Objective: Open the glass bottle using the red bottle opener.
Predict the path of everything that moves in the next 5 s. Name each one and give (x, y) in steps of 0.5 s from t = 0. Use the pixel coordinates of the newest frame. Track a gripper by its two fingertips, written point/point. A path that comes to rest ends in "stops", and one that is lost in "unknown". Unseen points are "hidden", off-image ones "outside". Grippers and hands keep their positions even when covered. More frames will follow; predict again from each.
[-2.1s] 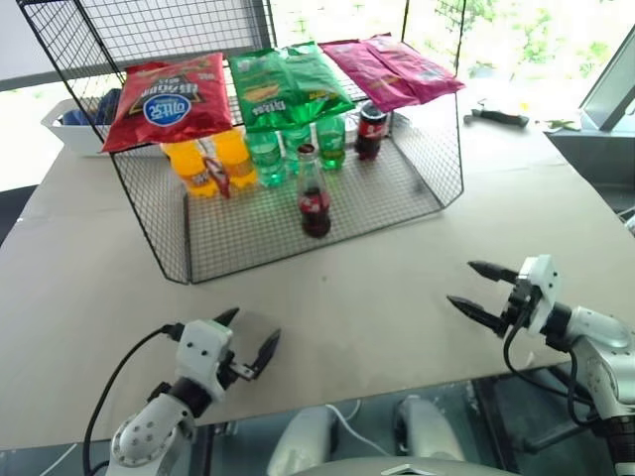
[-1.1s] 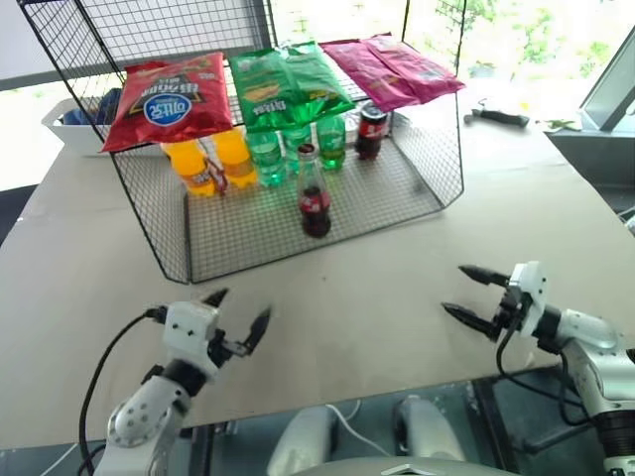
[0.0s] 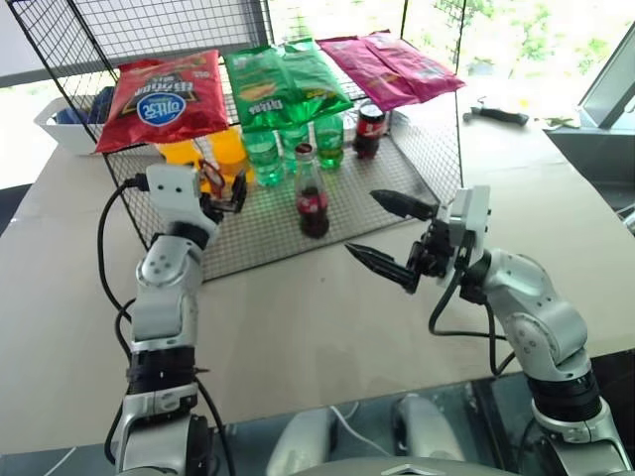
red bottle opener: (212, 179) (207, 174) (205, 172) (202, 171) (213, 181) (260, 218) (342, 250) (367, 269) (368, 271) (369, 273) (373, 277)
left gripper: (192, 164)/(244, 169) (201, 165)/(216, 166) (199, 164)/(209, 163) (192, 153)/(201, 155) (207, 163)/(216, 164) (268, 209)/(275, 211) (355, 242)/(361, 245) (382, 263)/(387, 266) (383, 264)/(388, 268) (384, 266)/(389, 270) (389, 271)/(394, 275)
right gripper: (369, 192)/(344, 244) (369, 191)/(343, 241) (367, 190)/(340, 241) (370, 189)/(342, 240) (375, 198)/(350, 248) (385, 243)/(368, 287) (367, 284)/(359, 331) (362, 315)/(364, 339) (363, 317)/(364, 335) (364, 319)/(364, 330) (362, 318)/(362, 330)

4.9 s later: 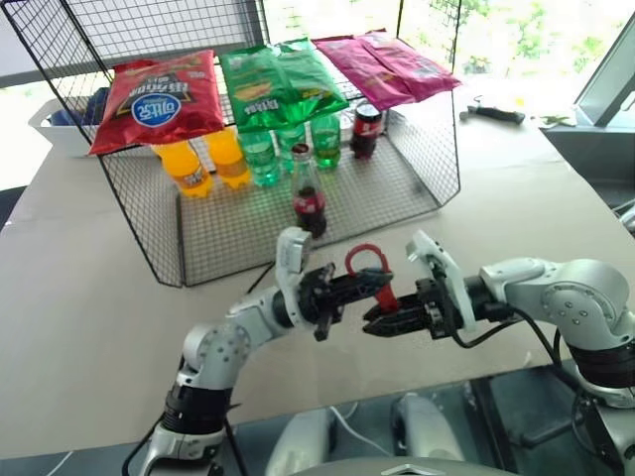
red bottle opener: (372, 277) (375, 278) (377, 280) (380, 283) (388, 285) (449, 223) (484, 178) (475, 167) (467, 169) (467, 169) (472, 162)
glass cola bottle: (309, 194) (309, 194) (309, 194) (309, 194) (309, 194) (309, 194) (309, 194) (309, 194) (315, 191) (323, 202) (338, 236)
red metal bottle cap: (300, 150) (300, 150) (300, 150) (300, 150) (300, 150) (300, 150) (300, 150) (300, 150) (308, 146) (317, 156) (341, 195)
left gripper: (389, 271)/(394, 275) (391, 273)/(396, 277) (393, 275)/(398, 280) (396, 278)/(401, 283) (389, 265)/(399, 281) (331, 242)/(349, 264) (273, 173)/(314, 188) (296, 166)/(337, 182) (308, 169)/(340, 179) (319, 179)/(354, 191) (338, 203)/(376, 230)
right gripper: (362, 317)/(362, 329) (360, 319)/(360, 333) (359, 321)/(358, 337) (357, 324)/(357, 331) (367, 326)/(366, 333) (425, 238)/(424, 241) (467, 185)/(476, 182) (459, 169)/(475, 167) (451, 168)/(469, 165) (451, 167)/(469, 165) (457, 160)/(475, 158)

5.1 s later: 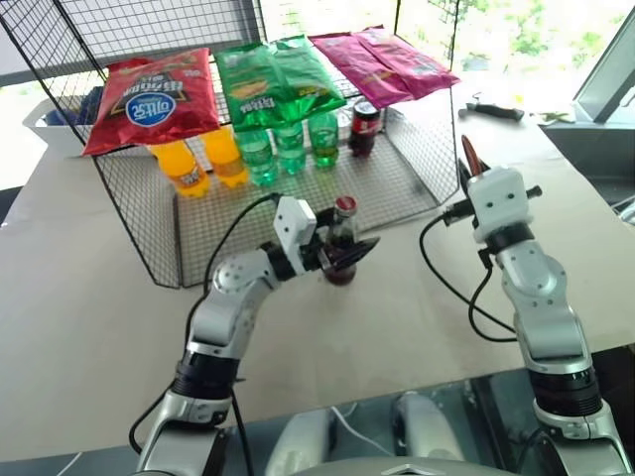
red bottle opener: (473, 161) (469, 163) (455, 163) (430, 170) (360, 209) (354, 209) (355, 204) (357, 196) (365, 177) (359, 194) (345, 203)
red metal bottle cap: (345, 203) (336, 206) (338, 206) (340, 206) (340, 206) (340, 206) (341, 205) (342, 204) (342, 204) (340, 208) (329, 229)
left gripper: (342, 208)/(380, 238) (344, 189)/(377, 226) (339, 196)/(369, 223) (337, 205)/(363, 223) (337, 205)/(363, 223) (337, 205)/(362, 223) (337, 204)/(362, 221) (337, 203)/(362, 219) (338, 201)/(363, 217) (337, 202)/(361, 218) (331, 205)/(357, 225)
right gripper: (458, 159)/(476, 157) (455, 162)/(472, 159) (442, 161)/(458, 156) (419, 166)/(432, 160) (357, 199)/(360, 188) (354, 194)/(357, 185) (356, 179)/(358, 171) (360, 159)/(360, 151) (367, 134)/(368, 126) (363, 164)/(365, 156) (345, 177)/(348, 168)

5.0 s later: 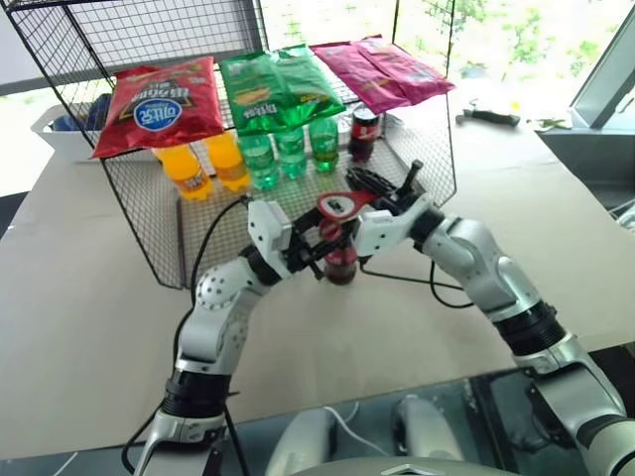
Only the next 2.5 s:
red bottle opener: (345, 203) (363, 194) (382, 180) (395, 205) (407, 239) (412, 252)
red metal bottle cap: (329, 229) hidden hidden (226, 274) stops
left gripper: (331, 205)/(357, 225) (331, 206)/(360, 230) (328, 208)/(362, 240) (302, 242)/(338, 271) (268, 285)/(305, 311) (250, 307)/(288, 332)
right gripper: (345, 177)/(348, 168) (361, 176)/(365, 167) (380, 171)/(385, 161) (408, 206)/(400, 211) (439, 250)/(415, 273) (456, 278)/(429, 309)

